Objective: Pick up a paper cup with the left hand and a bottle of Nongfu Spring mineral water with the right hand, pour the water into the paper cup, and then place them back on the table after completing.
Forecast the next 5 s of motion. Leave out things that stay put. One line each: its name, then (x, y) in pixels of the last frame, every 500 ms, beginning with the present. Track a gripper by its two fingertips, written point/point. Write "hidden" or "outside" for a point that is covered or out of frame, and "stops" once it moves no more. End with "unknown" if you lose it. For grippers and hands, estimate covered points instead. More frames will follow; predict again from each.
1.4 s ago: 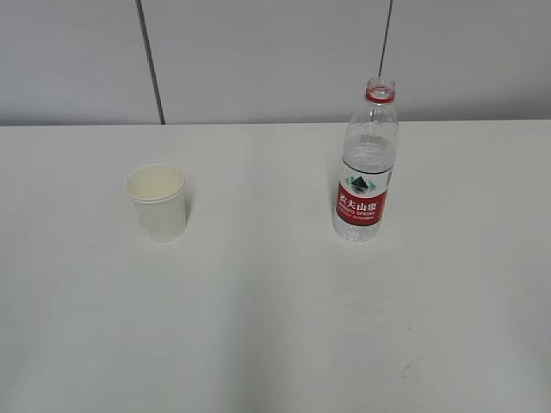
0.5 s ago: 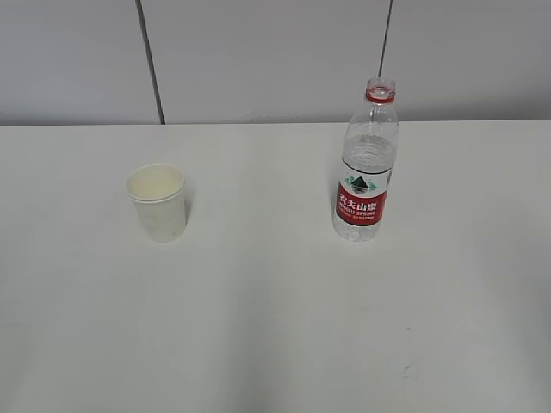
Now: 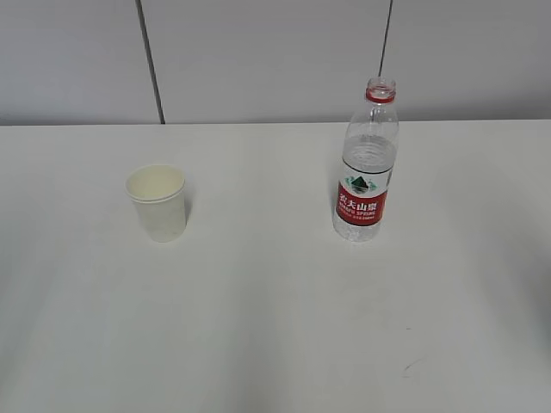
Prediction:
robot's left gripper: outside outside outside (30, 179)/(50, 182) (58, 207)/(77, 211) (72, 231)/(114, 239) (134, 214)/(170, 225) (149, 194)/(182, 202) (153, 194)/(176, 200) stops

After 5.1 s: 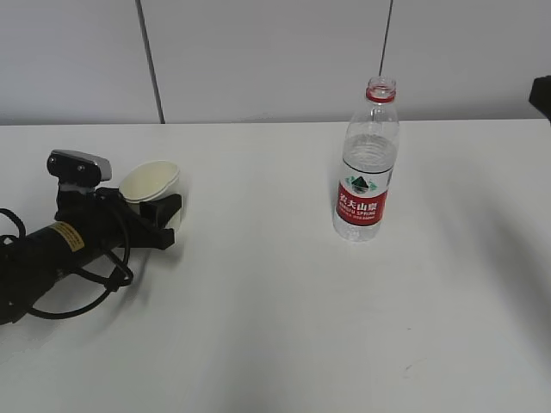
white paper cup: (153, 199) (153, 199) (153, 199) (153, 199) (153, 199) (153, 199) (153, 199) (156, 200) (179, 208) (201, 216) (214, 217)
robot's left gripper: (155, 195)/(176, 200) (155, 195)/(176, 200) (155, 195)/(175, 200) (155, 194)/(175, 200) (155, 194)/(175, 200) (155, 194)/(175, 200) (155, 194)/(175, 200) (155, 194)/(175, 200) (170, 200)/(189, 208) (200, 210)/(218, 220) (215, 211)/(233, 221)
robot's right gripper: (533, 96)/outside (481, 117)/(534, 110) (433, 157)/(477, 149) (406, 169)/(447, 157) (394, 184)/(435, 172) (370, 187)/(408, 173) (346, 181)/(380, 166) (334, 180)/(364, 167) (338, 176)/(363, 166) stops

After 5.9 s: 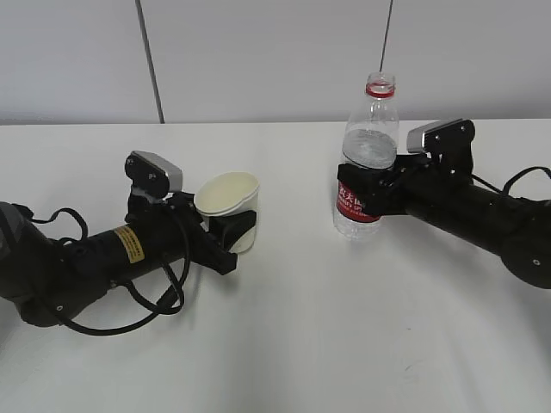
white paper cup: (229, 213) (234, 212) (240, 211) (256, 203) (260, 201) (263, 206) (265, 200) (283, 200) (285, 193) (285, 189) (286, 183)
clear water bottle with red label: (368, 161) (368, 159) (366, 156) (363, 160) (361, 161) (374, 144) (378, 130) (375, 122) (377, 120) (380, 109) (382, 108)
robot's left gripper: (233, 206)/(251, 217) (233, 206)/(251, 217) (244, 204)/(261, 216) (264, 191)/(281, 204) (265, 194)/(282, 206) (267, 200)/(284, 213) (271, 193)/(287, 205) (287, 193)/(303, 206) (290, 186)/(306, 198) (290, 183)/(307, 194) (291, 177)/(308, 188)
robot's right gripper: (340, 178)/(365, 167) (334, 183)/(357, 169) (339, 174)/(363, 159) (337, 181)/(360, 162) (337, 181)/(357, 163) (353, 165)/(372, 143) (366, 150)/(380, 122) (364, 141)/(373, 110) (369, 138)/(375, 106) (375, 126)/(379, 93) (378, 126)/(379, 93)

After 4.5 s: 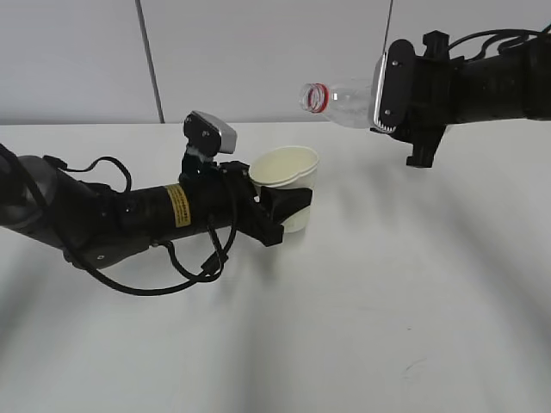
clear water bottle with red label: (381, 108) (382, 108) (383, 105) (385, 99) (384, 93) (381, 94) (377, 94) stops
robot's right gripper: (375, 125)/(378, 92) (379, 126)/(379, 93) (380, 119)/(380, 86) (382, 112)/(380, 79) (374, 105)/(371, 72) (375, 105)/(371, 72) (376, 105)/(372, 72) stops

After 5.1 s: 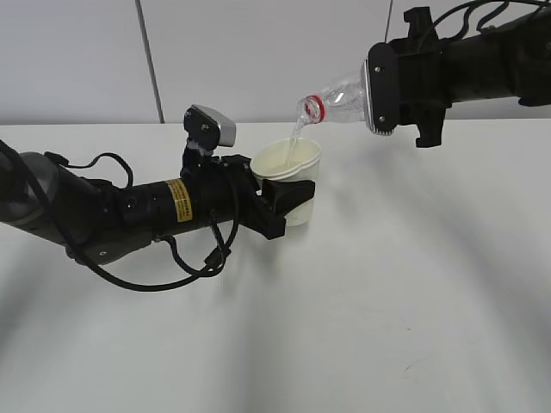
white paper cup: (287, 182) (284, 181) (281, 181) (272, 179) (257, 176) (206, 158) (167, 157) (170, 176) stops
clear water bottle with red label: (376, 92) (378, 88) (380, 85) (384, 83) (390, 85) stops
robot's left gripper: (293, 175)/(310, 186) (291, 172)/(308, 182) (288, 175)/(305, 185) (276, 166)/(293, 176) (259, 168)/(277, 178) (210, 152)/(227, 160) (169, 151)/(187, 156) (174, 174)/(191, 179) (175, 173)/(192, 178) (173, 173)/(196, 180) (164, 170)/(192, 179)
robot's right gripper: (380, 103)/(376, 70) (376, 104)/(376, 71) (369, 103)/(380, 73) (369, 98)/(389, 75) (368, 102)/(391, 83) stops

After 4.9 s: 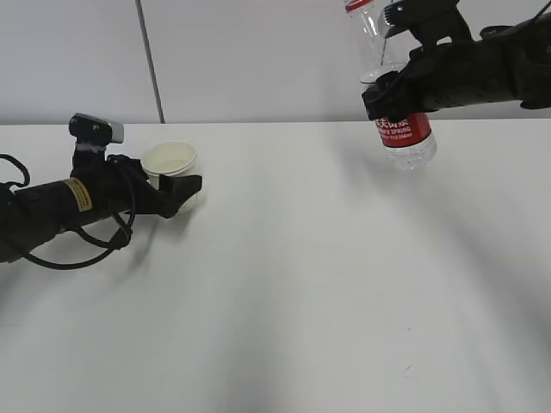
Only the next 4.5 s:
clear water bottle with red label: (390, 86) (391, 86) (404, 83) (422, 86) (405, 88) (381, 103) (375, 122) (374, 131) stops
robot's left gripper: (167, 170)/(195, 179) (142, 175)/(172, 184) (128, 161)/(161, 172) (122, 136)/(154, 148) stops
robot's right gripper: (367, 99)/(392, 85) (367, 99)/(393, 86) (381, 96)/(407, 84) (404, 102)/(428, 91) (383, 106)/(402, 96) (360, 122)/(375, 113) (354, 136)/(369, 128) (353, 146)/(368, 137) (354, 145)/(369, 137) (348, 153)/(371, 138)

